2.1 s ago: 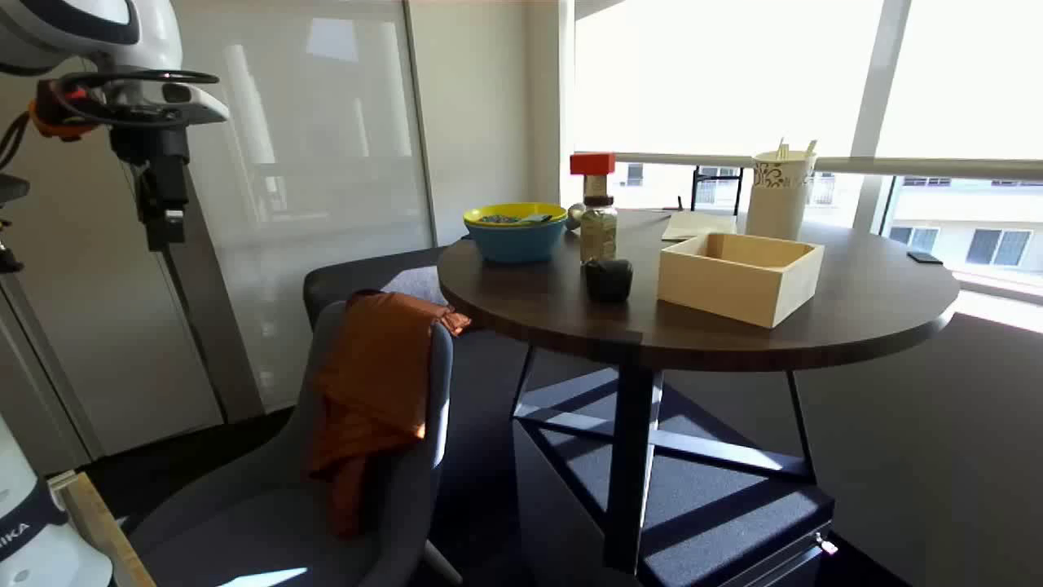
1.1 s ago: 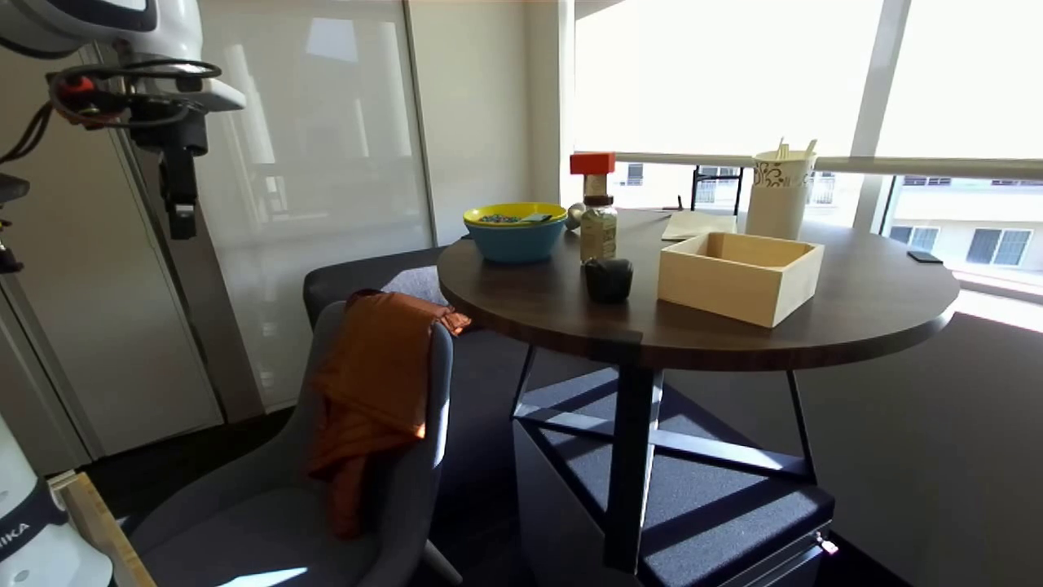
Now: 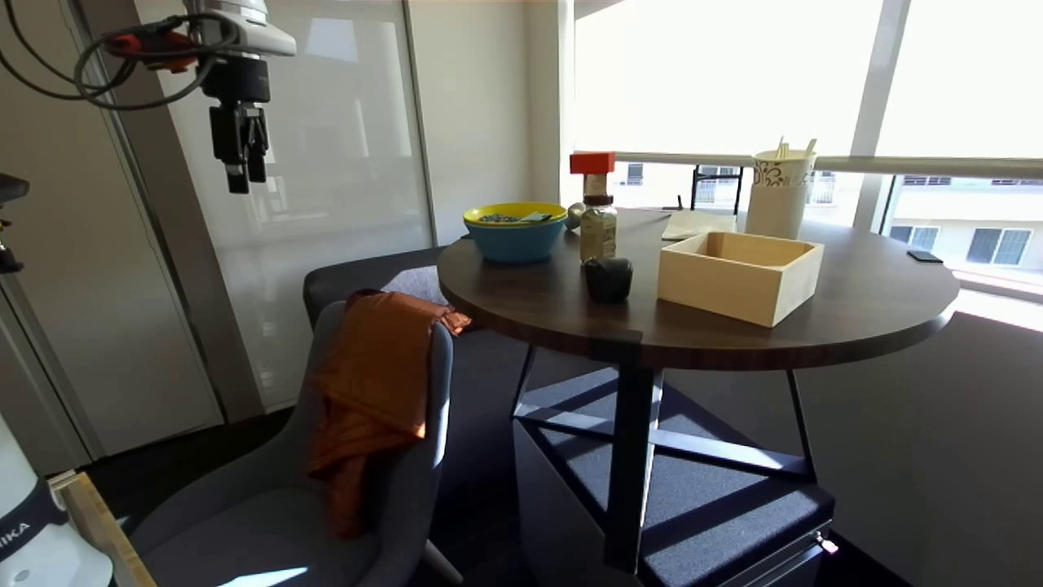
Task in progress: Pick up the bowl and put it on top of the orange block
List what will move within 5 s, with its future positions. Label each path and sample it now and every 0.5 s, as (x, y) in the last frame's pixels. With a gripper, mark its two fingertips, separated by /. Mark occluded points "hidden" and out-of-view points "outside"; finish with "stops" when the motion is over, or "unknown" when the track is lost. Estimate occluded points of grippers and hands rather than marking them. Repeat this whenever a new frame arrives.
gripper: (241, 192)/(259, 183) (261, 194)/(294, 186) (340, 175)/(375, 166) (362, 171)/(398, 161) (419, 185)/(451, 167) (458, 213)/(485, 193) (466, 219)/(485, 203) (473, 223)/(489, 209) (486, 220)/(489, 218) (487, 207)/(488, 206) (474, 121)/(475, 119)

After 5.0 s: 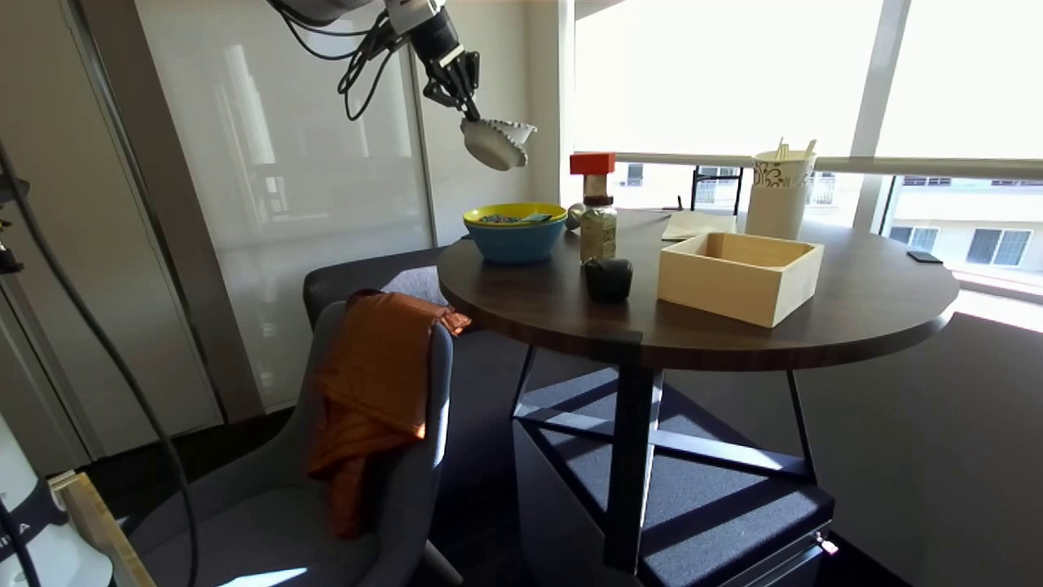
stacked white bowls with patterned rims: (495, 142) (498, 129) (497, 158) hidden hidden hidden hidden hidden hidden (542, 38) (572, 23)
gripper: (474, 121)/(475, 119) (474, 95)/(475, 94) (479, 168)/(480, 167) (489, 211)/(493, 208) (476, 222)/(497, 209) (468, 233)/(499, 215) (480, 229)/(496, 220) (487, 210)/(490, 208) (473, 100)/(474, 99) (496, 28)/(498, 26) (539, 10)/(540, 8)

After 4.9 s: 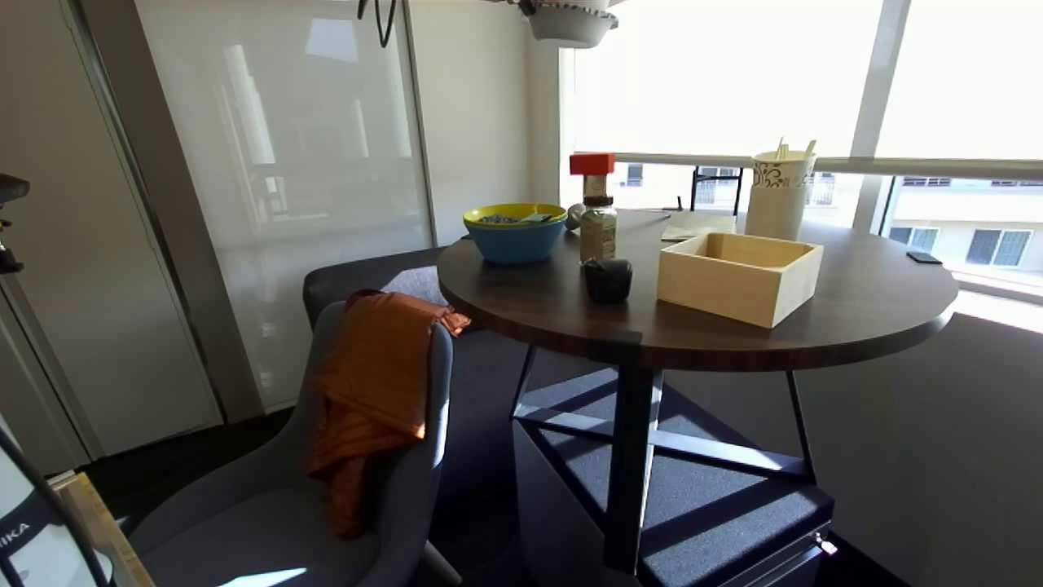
stacked white bowls with patterned rims: (572, 20) (569, 47) (593, 49) (604, 64) (602, 62) (613, 57) (599, 61) (577, 74) (578, 91) (590, 96) (596, 103)
gripper: (533, 9)/(534, 7) (532, 36)/(533, 35) (549, 35)/(550, 34) (560, 67)/(562, 66) (553, 58)/(554, 56) (571, 59)/(572, 57) (554, 56)/(555, 54) (539, 61)/(540, 59) (537, 98)/(538, 96) (556, 96)/(557, 94) (556, 102)/(557, 100)

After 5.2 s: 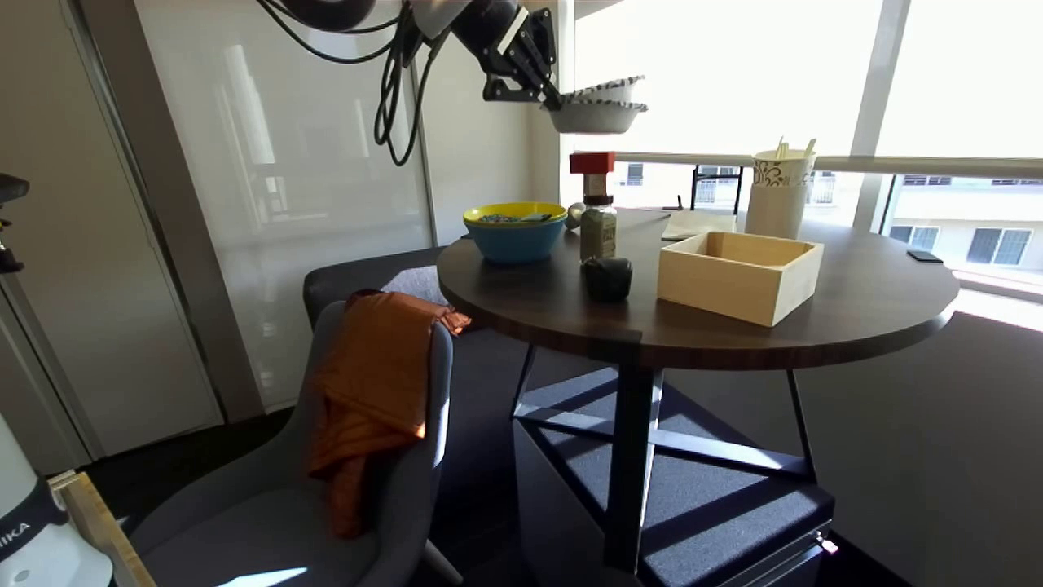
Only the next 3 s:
stacked white bowls with patterned rims: (596, 108) (603, 115) (602, 120) (599, 126) stops
gripper: (557, 107)/(558, 105) (562, 114)/(563, 112) (562, 120)/(563, 118) (561, 121)/(563, 118) (551, 131)/(567, 104) (529, 123)/(561, 70) (463, 64)/(484, 11)

